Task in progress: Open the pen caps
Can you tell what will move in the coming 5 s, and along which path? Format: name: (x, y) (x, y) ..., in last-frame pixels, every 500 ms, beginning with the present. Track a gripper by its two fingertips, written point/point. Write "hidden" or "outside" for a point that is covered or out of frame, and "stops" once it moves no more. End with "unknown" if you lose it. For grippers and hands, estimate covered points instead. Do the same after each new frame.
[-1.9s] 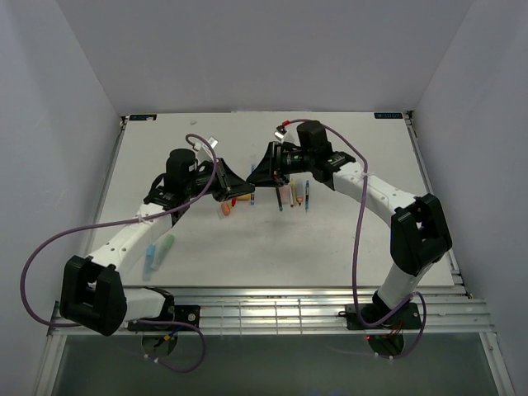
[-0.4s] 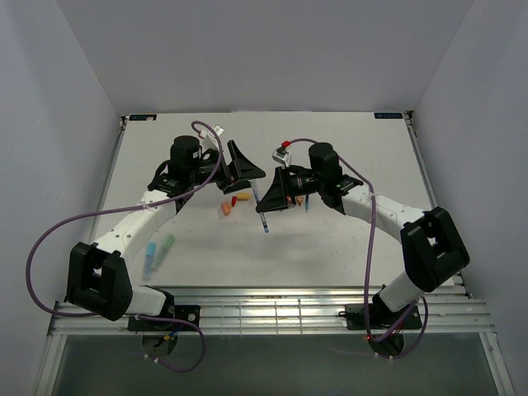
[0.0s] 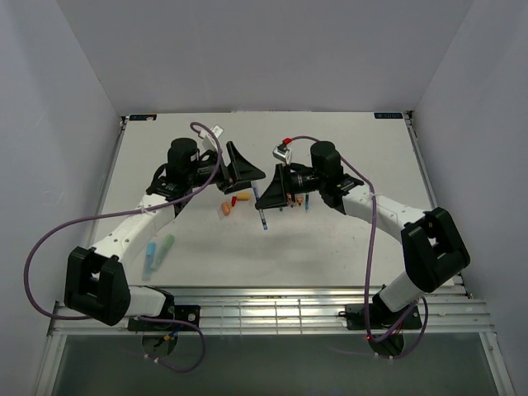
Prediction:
blue ballpoint pen: (260, 207) (259, 205) (258, 204) (263, 213) (273, 219) (303, 203) (317, 200) (318, 200) (309, 201) stops
clear pen cap: (254, 186) (254, 186) (253, 186) hidden hidden hidden hidden hidden (257, 204) stops
robot's left gripper: (254, 183)/(265, 175) (260, 182)/(261, 180) (258, 182)/(260, 181) (255, 168)/(257, 167) (254, 153)/(256, 152) (249, 178)/(251, 177) (259, 192)/(261, 191) (260, 199)/(262, 199) (256, 206)/(259, 205) (256, 205)/(258, 205) (252, 207)/(260, 205)
robot's right gripper: (254, 205)/(255, 206) (252, 201)/(252, 201) (254, 200)/(254, 200) (266, 205)/(266, 205) (268, 216)/(268, 216) (307, 196)/(308, 196) (319, 199)/(319, 199) (316, 197)/(317, 197) (313, 196)/(319, 198) (314, 196)/(321, 198) (316, 204)/(324, 206)

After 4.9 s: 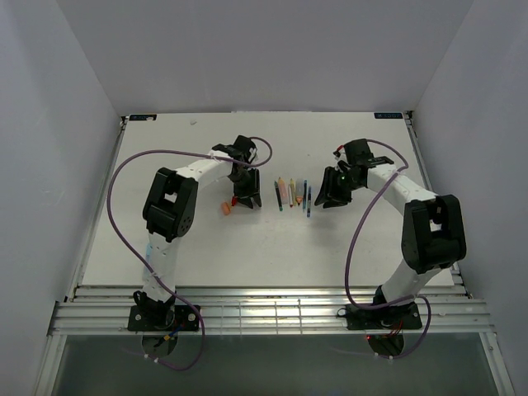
robot's left gripper: (252, 207)/(260, 205) (248, 207)/(258, 206) (209, 206)/(235, 197) (166, 244)/(187, 225) (158, 254)/(164, 228) (161, 259)/(160, 235) (164, 259)/(161, 236) (164, 258)/(161, 237) (165, 258)/(162, 240) (166, 257)/(164, 244) (168, 255)/(167, 248)
robot's right gripper: (316, 204)/(323, 206) (315, 208)/(323, 210) (306, 218)/(314, 219) (302, 222)/(310, 223) (302, 224)/(310, 224) (303, 225)/(310, 225) stops

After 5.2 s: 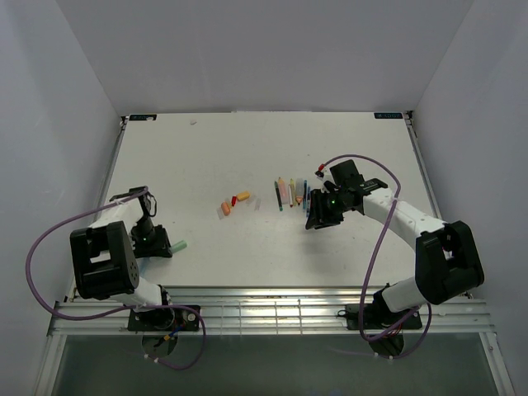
green highlighter: (168, 251) (179, 244) (200, 228) (236, 202) (255, 204) (274, 207) (277, 206) (277, 205) (276, 202) (276, 200) (276, 195)
green highlighter cap: (179, 246) (190, 243) (211, 231) (245, 209) (259, 214) (273, 220) (276, 219) (276, 219) (274, 216) (274, 213) (274, 208)
robot's left gripper: (170, 257)/(169, 250) (174, 256)/(174, 252) (199, 234)/(200, 230) (252, 194)/(254, 191) (276, 205)/(276, 204) (280, 207)/(281, 206) (282, 204)/(283, 203) (281, 208)/(282, 201) (278, 223)/(279, 218) (279, 220)/(279, 217) (279, 216)/(280, 214)
robot's right gripper: (307, 227)/(314, 227) (307, 225)/(315, 225) (304, 224)/(311, 224) (291, 214)/(298, 215) (279, 192)/(287, 197) (275, 181)/(278, 185) (275, 185)/(276, 186) (274, 186)/(275, 187) (275, 178)/(275, 180) (274, 178)/(275, 179) (272, 174)/(273, 175)

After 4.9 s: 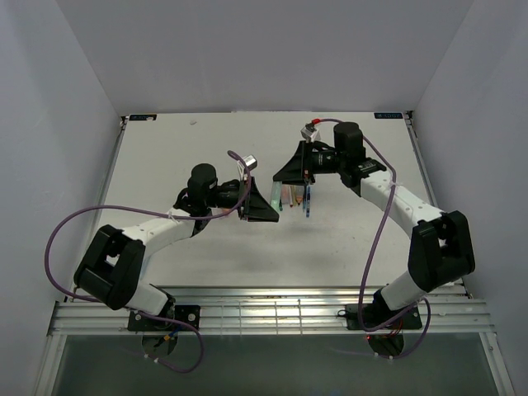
green highlighter: (276, 199) (282, 178) (296, 164) (318, 198) (324, 206) stops
green highlighter cap: (275, 212) (273, 208) (271, 213) hidden (210, 229) (210, 228) (212, 224) (215, 220) stops
robot's left gripper: (279, 219)/(279, 217) (278, 216)/(278, 214) (273, 218)/(276, 217) (230, 221)/(234, 219) (208, 230)/(213, 228) (207, 230)/(212, 228) (202, 229)/(218, 222) (194, 220)/(213, 210) (156, 228)/(170, 213) (148, 245)/(156, 224) (150, 255)/(146, 232)
robot's right gripper: (273, 177)/(274, 179) (278, 150)/(279, 152) (299, 149)/(300, 151) (318, 187)/(321, 188) (325, 197)/(328, 198) (322, 196)/(324, 197) (316, 194)/(324, 198) (317, 185)/(329, 189) (281, 199)/(292, 199) (275, 209)/(286, 209) (276, 214)/(286, 214)

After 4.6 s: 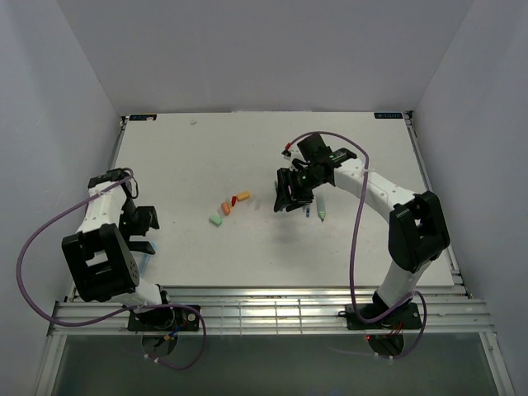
blue highlighter: (145, 261) (145, 261) (145, 261) (145, 261) (144, 260) (142, 258) (141, 257) (141, 246) (147, 227) (195, 186) (246, 187)
blue highlighter cap: (149, 249) (149, 249) (149, 249) (149, 249) (149, 249) (149, 249) (148, 248) (150, 239) (158, 223) (206, 188) (251, 196)
robot's left gripper: (152, 253)/(156, 230) (152, 257)/(146, 235) (156, 260)/(146, 238) (156, 269)/(147, 247) (150, 265)/(140, 244) (151, 265)/(140, 245) (151, 261)/(141, 246) (150, 253)/(146, 248) (152, 227)/(149, 222) (193, 183)/(193, 177) (265, 200)/(270, 197)
robot's right gripper: (275, 210)/(286, 210) (276, 216)/(287, 216) (276, 217)/(286, 218) (275, 218)/(286, 218) (275, 218)/(285, 218) (275, 219)/(285, 219) (275, 219)/(285, 219) (276, 218)/(286, 219) (277, 217)/(287, 217) (281, 198)/(291, 200) (277, 183)/(285, 188)

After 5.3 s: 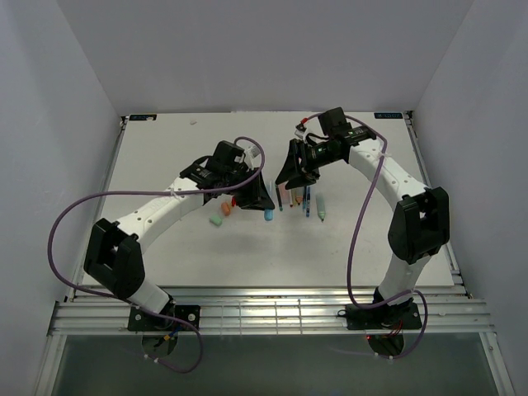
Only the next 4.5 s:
blue highlighter: (269, 200) (271, 203) (270, 202) (282, 196) (277, 198) (276, 196) (273, 188) (299, 163) (324, 181) (334, 204)
blue highlighter cap: (269, 214) (271, 216) (270, 215) (280, 210) (275, 214) (275, 211) (273, 206) (271, 221) hidden (208, 239)
robot's left gripper: (268, 208)/(273, 207) (271, 210)/(276, 209) (269, 209)/(276, 208) (270, 219)/(283, 217) (282, 218)/(289, 216) (283, 218)/(285, 217) (281, 212)/(283, 210) (272, 230)/(275, 229) (213, 234)/(219, 231) (206, 242)/(212, 240)
robot's right gripper: (276, 182)/(284, 187) (266, 190)/(274, 194) (267, 198)/(269, 198) (276, 196)/(278, 197) (271, 192)/(272, 193) (270, 191)/(271, 192) (267, 183)/(268, 185) (292, 142)/(292, 144) (334, 186)/(337, 187) (337, 209)/(340, 210)

